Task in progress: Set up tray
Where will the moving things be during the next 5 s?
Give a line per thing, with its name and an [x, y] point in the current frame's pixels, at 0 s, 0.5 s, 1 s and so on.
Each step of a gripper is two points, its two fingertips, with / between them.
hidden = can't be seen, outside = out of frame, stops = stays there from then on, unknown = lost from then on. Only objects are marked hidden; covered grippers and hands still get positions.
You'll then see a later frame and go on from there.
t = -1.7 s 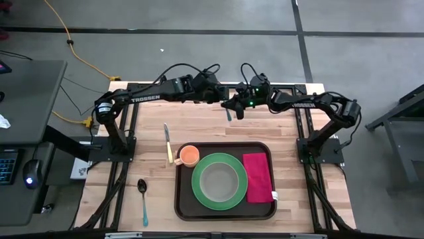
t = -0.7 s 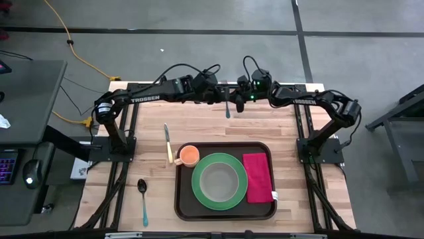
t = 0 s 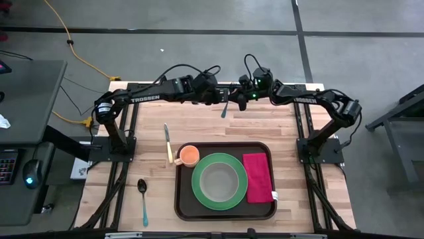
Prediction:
teal-handled fork: [228, 100] [231, 108] [239, 112] [242, 115] [246, 119] [247, 121] [249, 124] [253, 129] [256, 135] [258, 138] [260, 142]
robot's left gripper: [220, 98]/[222, 98] [210, 103]/[213, 103] [201, 105]/[203, 106] [198, 103]/[200, 103] [197, 101]/[199, 102] [193, 99]/[195, 100] [191, 101]/[193, 102] [191, 106]/[192, 107] [194, 113]/[195, 113] [192, 119]/[194, 120] [187, 119]/[188, 120]
robot's right gripper: [224, 98]/[224, 98] [228, 104]/[228, 104] [235, 110]/[235, 110] [238, 114]/[238, 114] [241, 119]/[241, 119] [242, 120]/[242, 120] [245, 123]/[245, 123] [248, 128]/[248, 128] [251, 135]/[251, 135] [254, 138]/[254, 138] [255, 141]/[255, 141]

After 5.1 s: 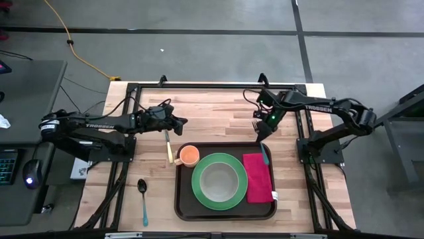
teal-handled fork: [260, 143] [263, 148] [262, 154] [262, 158] [262, 161] [261, 165] [260, 169] [259, 172] [258, 174] [258, 179] [258, 180]
robot's right gripper: [255, 142]/[255, 142] [258, 148]/[258, 148] [257, 153]/[257, 153] [257, 157]/[257, 157] [257, 158]/[257, 158] [258, 163]/[258, 163] [257, 165]/[257, 165] [253, 169]/[253, 169] [253, 170]/[253, 170] [253, 175]/[253, 175] [253, 176]/[253, 176]

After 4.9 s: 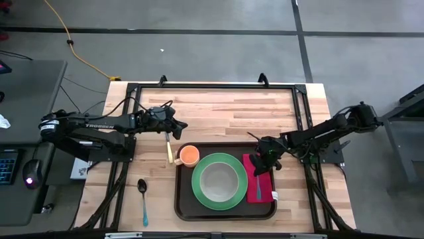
robot's left gripper: [187, 124]/[188, 125] [187, 124]/[188, 125] [187, 124]/[188, 125] [187, 125]/[188, 126] [188, 124]/[189, 125] [188, 125]/[189, 126] [188, 125]/[189, 126] [187, 125]/[188, 126] [179, 127]/[180, 128] [175, 127]/[177, 128] [173, 129]/[174, 130]

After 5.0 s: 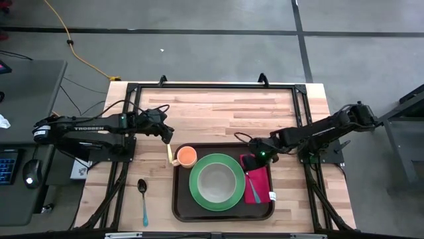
robot's right gripper: [249, 170]/[250, 170] [249, 171]/[251, 171] [251, 175]/[253, 174] [251, 173]/[253, 173] [250, 172]/[252, 172] [248, 180]/[251, 179] stops

